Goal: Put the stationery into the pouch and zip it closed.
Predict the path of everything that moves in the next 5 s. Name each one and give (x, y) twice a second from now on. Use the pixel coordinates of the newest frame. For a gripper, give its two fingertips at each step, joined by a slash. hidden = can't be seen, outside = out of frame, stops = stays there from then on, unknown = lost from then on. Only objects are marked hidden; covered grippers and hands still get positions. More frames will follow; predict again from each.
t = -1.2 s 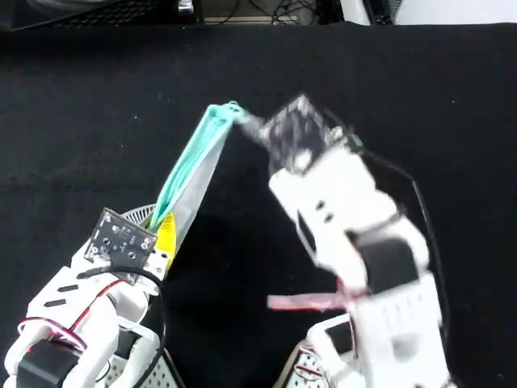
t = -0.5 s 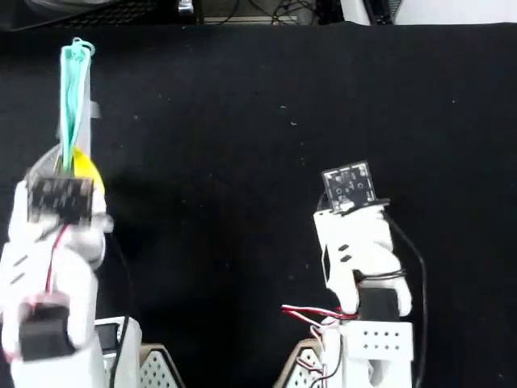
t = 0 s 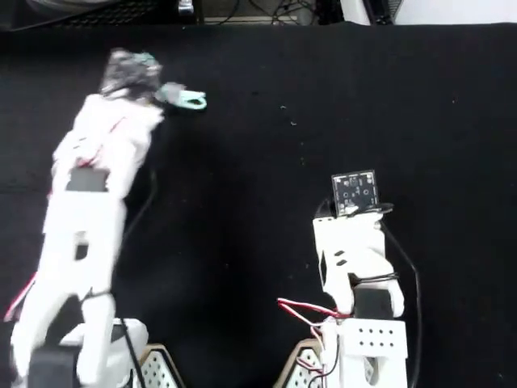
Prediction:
translucent pouch with mint trim: (120, 126) (157, 165) (171, 182) (179, 192) stops
left gripper: (135, 109)/(125, 106) (212, 158)/(196, 146) (169, 181)/(147, 173) (120, 215)/(100, 212) (109, 245)/(98, 245) (109, 256)/(101, 256) (110, 256)/(102, 256) (111, 256)/(103, 256) (132, 255)/(124, 253) (140, 255)/(132, 252) (141, 255)/(132, 252)
right gripper: (340, 215)/(329, 216) (339, 217)/(328, 217) (335, 218)/(323, 219) (318, 223)/(308, 226) (309, 232)/(300, 235) (318, 241)/(309, 243) (333, 247)/(324, 247) (356, 252)/(348, 250) (366, 254)/(358, 251) stops

